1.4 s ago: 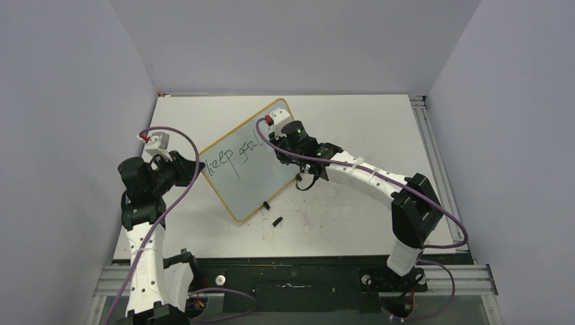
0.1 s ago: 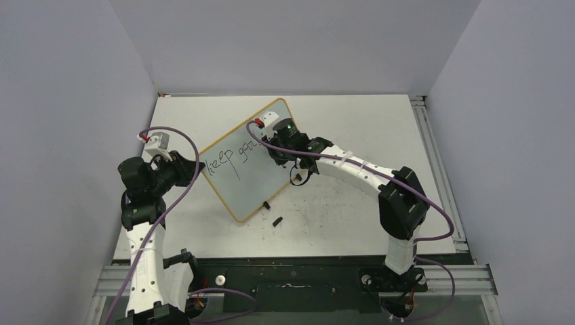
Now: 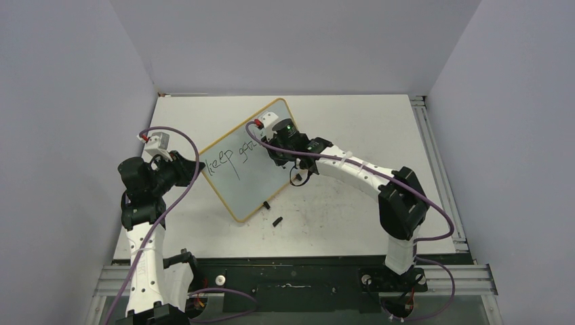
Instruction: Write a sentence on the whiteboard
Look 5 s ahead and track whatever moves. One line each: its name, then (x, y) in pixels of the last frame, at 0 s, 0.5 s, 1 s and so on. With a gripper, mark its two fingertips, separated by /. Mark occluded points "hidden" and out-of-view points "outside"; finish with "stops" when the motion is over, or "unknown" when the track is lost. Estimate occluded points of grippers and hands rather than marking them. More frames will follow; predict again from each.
robot's right gripper: (271, 156)/(274, 153) (271, 158)/(274, 155) (276, 160)/(278, 157) (276, 164)/(279, 161) (276, 167)/(279, 164) (281, 155)/(284, 152) (281, 151)/(284, 149) (281, 152)/(284, 149) (285, 160)/(287, 157) (282, 153)/(285, 151) (277, 142)/(280, 140)

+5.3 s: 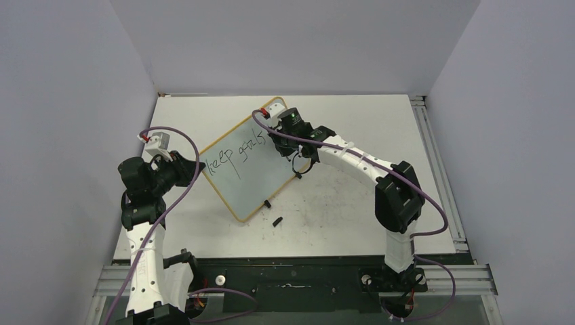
white marker pen: (279, 145) (281, 145) (283, 145) (286, 149) (287, 154) (284, 149) (285, 145) (287, 143) (288, 148) (289, 151) hidden
robot's left gripper: (201, 163)/(203, 163) (201, 163)/(203, 163) (201, 163)/(203, 163) (201, 163)/(203, 163) (201, 163)/(203, 163) (201, 163)/(203, 163) (201, 163)/(203, 163) (201, 163)/(203, 163) (201, 163)/(203, 163) (201, 163)/(203, 163) (188, 165)/(208, 164)
robot's right gripper: (279, 148)/(282, 145) (280, 146)/(284, 144) (283, 146)/(286, 144) (285, 153)/(288, 151) (288, 159)/(291, 157) (285, 153)/(288, 151) (283, 149)/(286, 147) (285, 146)/(288, 144) (288, 153)/(291, 151) (290, 158)/(293, 155) (297, 149)/(300, 147)

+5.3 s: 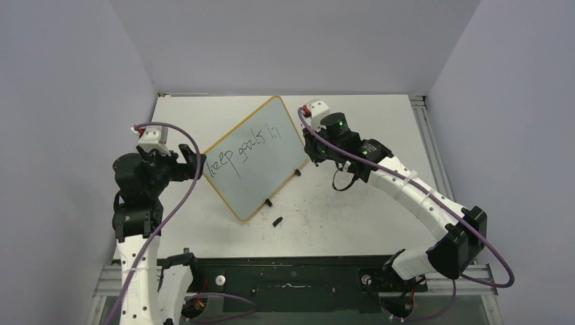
white marker pen: hidden hidden (307, 227) (307, 243) (306, 244) (306, 244) (306, 240) (301, 221) hidden hidden hidden
robot's left gripper: (178, 153)/(204, 154) (242, 154)/(259, 177) (279, 204)/(283, 230) (290, 222)/(290, 239) (294, 233)/(293, 241) (295, 234)/(294, 245) (294, 238)/(294, 240) (287, 226)/(287, 228) stops
robot's right gripper: (306, 149)/(310, 147) (298, 191)/(300, 189) (301, 232)/(303, 231) (298, 247)/(300, 246) (298, 248)/(300, 247) (299, 249)/(300, 248) (299, 241)/(302, 238) (302, 228)/(313, 217) (291, 229)/(297, 223) stops

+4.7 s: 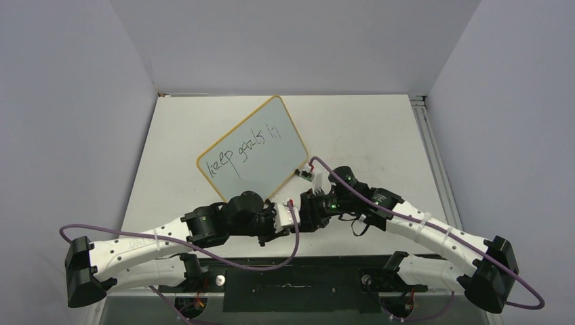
white marker pen: hidden hidden (306, 209) (323, 191) (301, 183) (279, 180) (272, 183) (270, 184) stops
robot's left gripper: (289, 229)/(289, 232) (289, 230)/(289, 232) (280, 206)/(288, 228) (246, 143)/(267, 159) (180, 142)/(204, 140) (196, 169)/(215, 168) (200, 173)/(213, 172) (203, 172)/(210, 172) stops
robot's right gripper: (291, 230)/(295, 227) (292, 228)/(294, 227) (299, 216)/(302, 214) (322, 189)/(326, 187) (306, 175)/(309, 173) (276, 178)/(278, 176) (269, 183)/(271, 180) (267, 183)/(270, 181) (267, 182)/(269, 180) stops

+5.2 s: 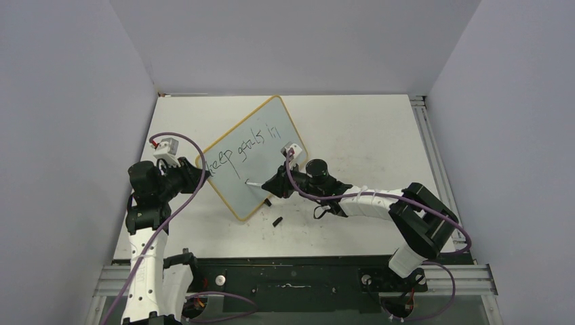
white marker pen: (265, 187) (270, 188) (272, 192) (275, 186) (278, 181) (275, 180) (273, 181) (273, 185) (274, 189) (275, 183) (274, 178)
robot's right gripper: (263, 185)/(266, 182) (268, 186)/(271, 184) (269, 190)/(271, 188) (269, 192)/(271, 190) (275, 179)/(278, 177) (271, 178)/(274, 176) (269, 180)/(271, 178) (269, 184)/(272, 182) (271, 188)/(274, 185) (272, 184)/(275, 182) (270, 177)/(272, 174)

